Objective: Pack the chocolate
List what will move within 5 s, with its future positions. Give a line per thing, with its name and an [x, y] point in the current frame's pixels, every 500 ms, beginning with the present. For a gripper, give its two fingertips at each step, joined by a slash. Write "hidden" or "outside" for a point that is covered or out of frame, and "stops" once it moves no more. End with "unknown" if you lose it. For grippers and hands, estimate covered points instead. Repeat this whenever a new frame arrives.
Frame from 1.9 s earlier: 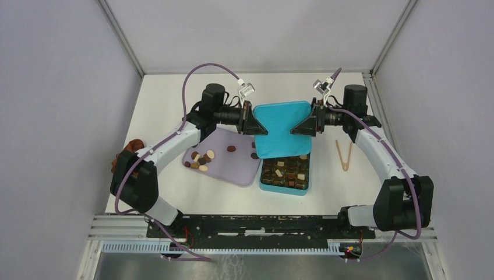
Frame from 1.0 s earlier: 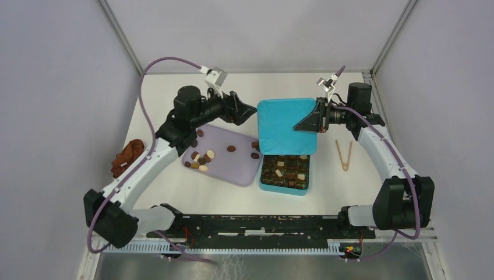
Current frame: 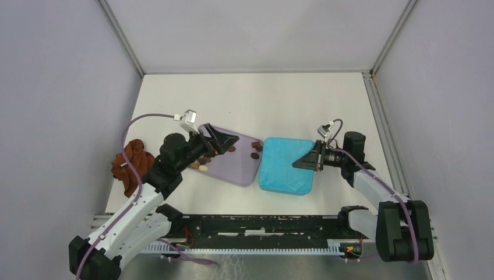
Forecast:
teal box lid: [287, 165] [287, 164] [286, 163] [286, 163] [286, 164] [287, 165] [288, 164] [293, 161] [298, 158] [300, 155] [301, 152]
teal chocolate box: [285, 171] [285, 171] [285, 171] [285, 171] [285, 171] [286, 171] [287, 170] [292, 167] [297, 164] [299, 162] [300, 159]
robot's left gripper: [225, 140]/[238, 137] [240, 158]/[251, 155] [247, 162]/[258, 160] [250, 163]/[260, 161] [254, 166]/[264, 165] [258, 166]/[267, 166] [261, 165]/[270, 164] [262, 165]/[270, 164] [263, 163]/[272, 163] [266, 163]/[276, 163] [269, 162]/[279, 162]
robot's right gripper: [292, 164]/[292, 165] [290, 163]/[291, 163] [290, 165]/[290, 166] [291, 162]/[291, 162] [292, 163]/[292, 163] [293, 163]/[293, 164] [294, 161]/[296, 163] [299, 156]/[303, 158] [300, 150]/[306, 152] [300, 145]/[307, 147] [300, 143]/[308, 145]

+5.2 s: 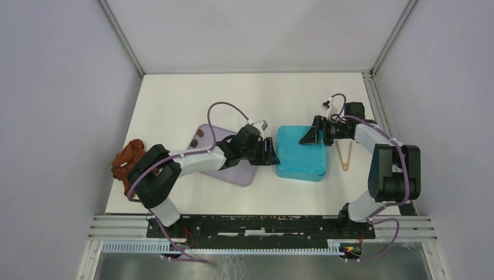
teal box lid: [302, 150] [304, 148] [305, 147] [307, 145] [309, 144] stops
teal chocolate box: [301, 158] [302, 156] [304, 154] [306, 153] [307, 152] [309, 150] [311, 149] stops
robot's left gripper: [269, 162]/[279, 163] [272, 161]/[282, 162] [274, 159]/[284, 160] [278, 157]/[288, 157] [278, 157]/[288, 157] [280, 154]/[291, 154] [283, 151]/[292, 151] [284, 153]/[294, 153] [287, 152]/[297, 151] stops
robot's right gripper: [300, 142]/[309, 143] [302, 140]/[311, 141] [304, 139]/[312, 140] [305, 140]/[314, 140] [308, 138]/[318, 138] [309, 137]/[320, 136] [310, 133]/[319, 133] [312, 134]/[321, 135] [313, 136]/[324, 136] [312, 132]/[325, 128] [315, 129]/[330, 125]

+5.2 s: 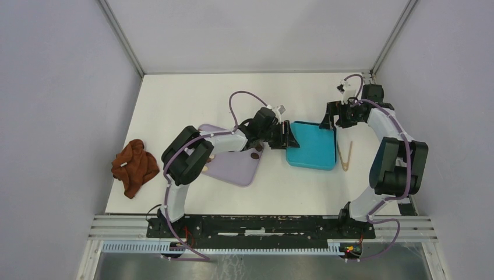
teal box lid: [311, 145] [311, 145] [307, 148] [296, 153] [289, 156] [289, 157] [291, 155] [291, 153] [291, 152] [290, 149] [287, 138]
teal chocolate box: [312, 146] [312, 146] [308, 149] [297, 154] [289, 158] stops
robot's left gripper: [290, 148]/[299, 147] [290, 148]/[299, 146] [285, 152]/[295, 151] [274, 156]/[284, 155] [267, 157]/[278, 155] [267, 155]/[274, 153] [269, 154]/[275, 152] [275, 149]/[279, 147] [277, 150]/[278, 150] [277, 146]/[278, 146] [272, 136]/[272, 136]
robot's right gripper: [321, 126]/[336, 123] [322, 132]/[335, 130] [318, 137]/[329, 136] [307, 150]/[317, 147] [302, 155]/[311, 152] [301, 155]/[310, 152] [301, 156]/[310, 154] [301, 157]/[310, 154] [300, 158]/[309, 155] [314, 140]/[322, 134] [313, 134]/[320, 124]

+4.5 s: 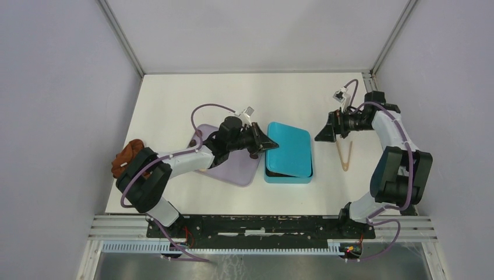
teal box lid: [289, 149] [287, 137] [289, 130] [290, 129] [291, 130] [287, 152] stops
robot's left gripper: [277, 146]/[277, 146] [272, 135]/[272, 135] [273, 128]/[273, 128] [274, 128]/[275, 128] [259, 128]/[266, 125] [229, 131]/[243, 129] [232, 141]/[246, 139] [237, 144]/[249, 142] [243, 150]/[254, 148] [246, 154]/[258, 152] [254, 158]/[264, 157]
robot's right gripper: [314, 138]/[323, 133] [313, 134]/[319, 124] [302, 129]/[306, 122] [303, 126]/[303, 126] [303, 128]/[303, 128] [298, 151]/[298, 151] stops

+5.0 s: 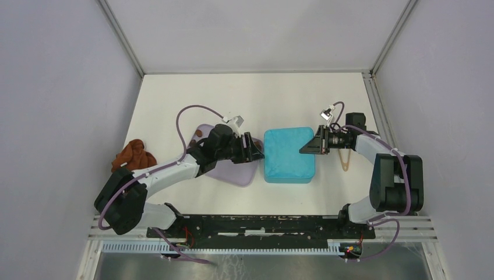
robot's left gripper: [254, 157]/[264, 156] [258, 161]/[266, 161] [259, 162]/[268, 162] [262, 162]/[269, 161] [264, 159]/[271, 159] [263, 157]/[273, 157] [262, 156]/[272, 156] [260, 157]/[271, 157] [260, 157]/[271, 157] [262, 162]/[272, 162] [261, 161]/[272, 161]

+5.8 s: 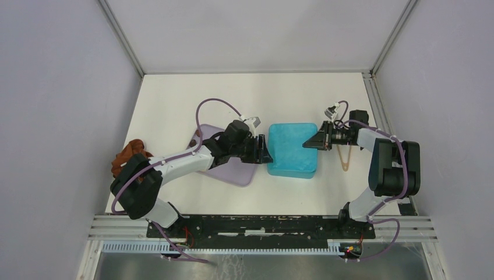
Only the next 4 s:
robot's left gripper: [261, 160]/[272, 161] [262, 161]/[273, 162] [264, 160]/[274, 161] [265, 159]/[275, 159] [266, 157]/[278, 157] [270, 152]/[282, 152] stops
robot's right gripper: [303, 145]/[304, 145] [304, 143]/[305, 144] [307, 140]/[310, 141] [313, 139]/[317, 140] [316, 139]/[323, 139] [308, 143]/[316, 141] [308, 144]/[316, 141] [317, 133]/[324, 121] [294, 173]/[293, 172]

